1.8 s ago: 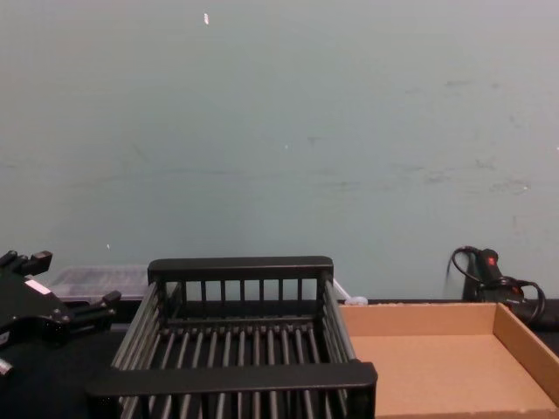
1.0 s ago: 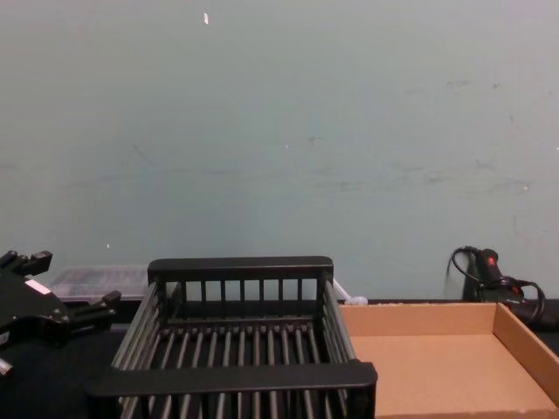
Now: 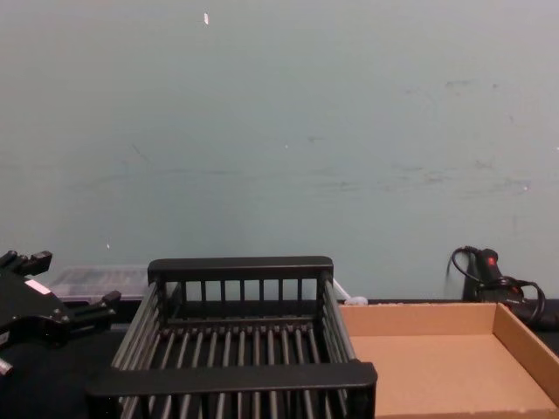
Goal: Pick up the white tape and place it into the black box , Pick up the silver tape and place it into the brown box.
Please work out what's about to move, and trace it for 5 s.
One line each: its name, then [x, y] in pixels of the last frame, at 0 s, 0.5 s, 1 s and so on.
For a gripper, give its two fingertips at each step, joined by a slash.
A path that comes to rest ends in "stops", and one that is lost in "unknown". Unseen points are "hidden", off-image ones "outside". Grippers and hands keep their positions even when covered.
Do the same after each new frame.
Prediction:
white tape roll: hidden hidden hidden hidden [529, 378] [468, 332] [390, 291] [326, 284] [295, 280] [289, 313] [287, 355]
right gripper: outside outside outside outside [529, 333]/[537, 324] [483, 306]/[491, 297] [405, 267]/[414, 259] [341, 259]/[350, 250] [312, 255]/[321, 246] [302, 257]/[321, 244] [295, 261]/[326, 242]

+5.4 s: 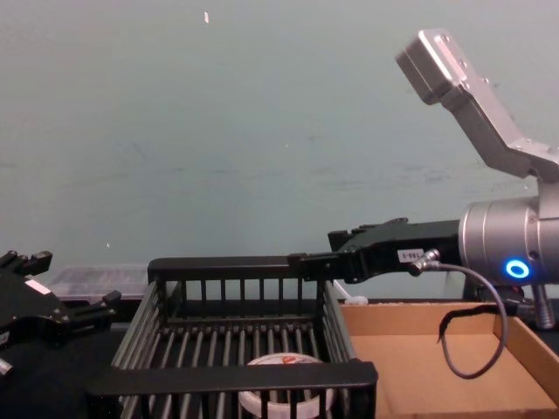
right gripper: [290, 264]/[331, 240] [303, 258]/[351, 231] [348, 263]/[399, 233] [420, 316]/[466, 278] [443, 385]/[483, 346] [433, 406]/[473, 391] [428, 417]/[466, 417] outside outside outside outside

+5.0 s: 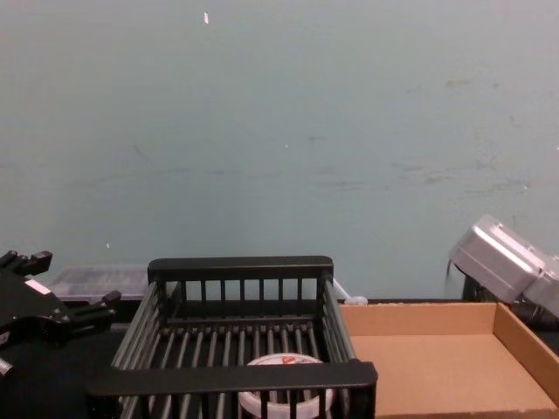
silver tape roll: hidden hidden hidden [423, 416] [446, 367] [464, 333] [463, 360] [462, 382] stops
right gripper: outside outside outside [423, 409]/[436, 393] [447, 354]/[460, 339] [464, 312]/[481, 296] [455, 317]/[486, 294] [446, 322]/[493, 291] [450, 304]/[508, 271] [476, 280]/[540, 271] [494, 282]/[556, 289]

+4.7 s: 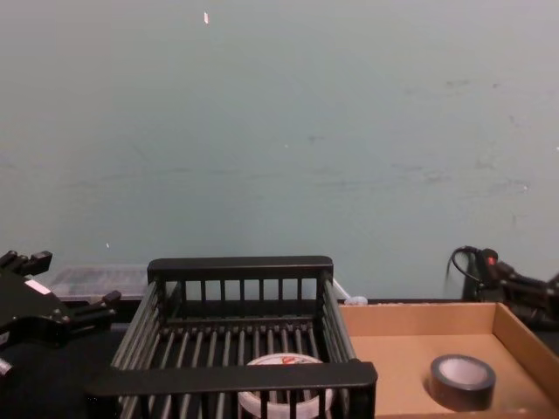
right gripper: [489, 272]/[556, 279] [497, 288]/[556, 296] [500, 294]/[556, 302] stops

